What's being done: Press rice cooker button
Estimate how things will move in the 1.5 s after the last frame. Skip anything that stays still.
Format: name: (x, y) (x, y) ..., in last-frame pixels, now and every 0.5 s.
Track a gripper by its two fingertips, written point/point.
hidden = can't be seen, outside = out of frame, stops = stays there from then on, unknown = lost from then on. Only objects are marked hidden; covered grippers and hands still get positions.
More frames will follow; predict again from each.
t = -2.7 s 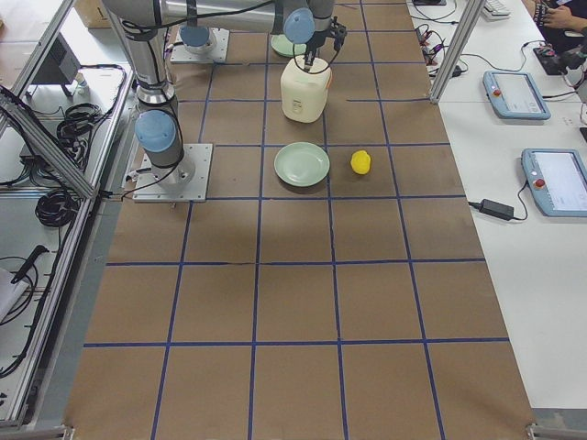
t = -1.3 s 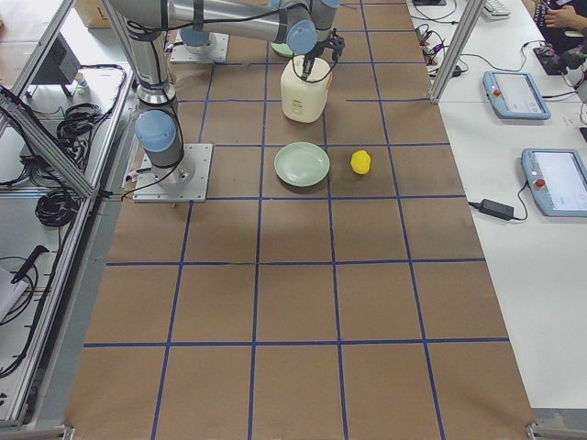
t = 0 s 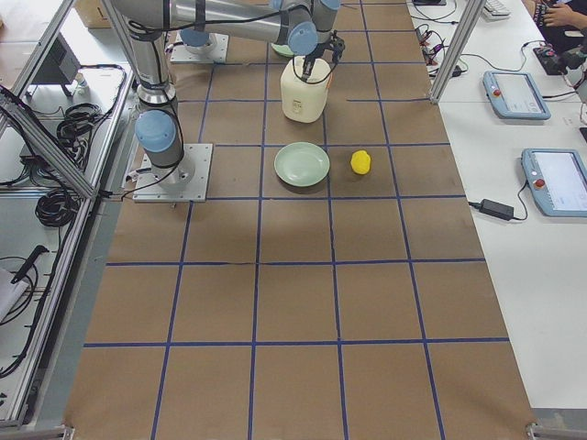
cream rice cooker lid: (305, 71) (305, 63) (307, 55) (310, 46)
robot gripper: (304, 80)/(305, 80) (309, 72)/(311, 72) (314, 68)/(316, 68) (317, 68)/(319, 68)

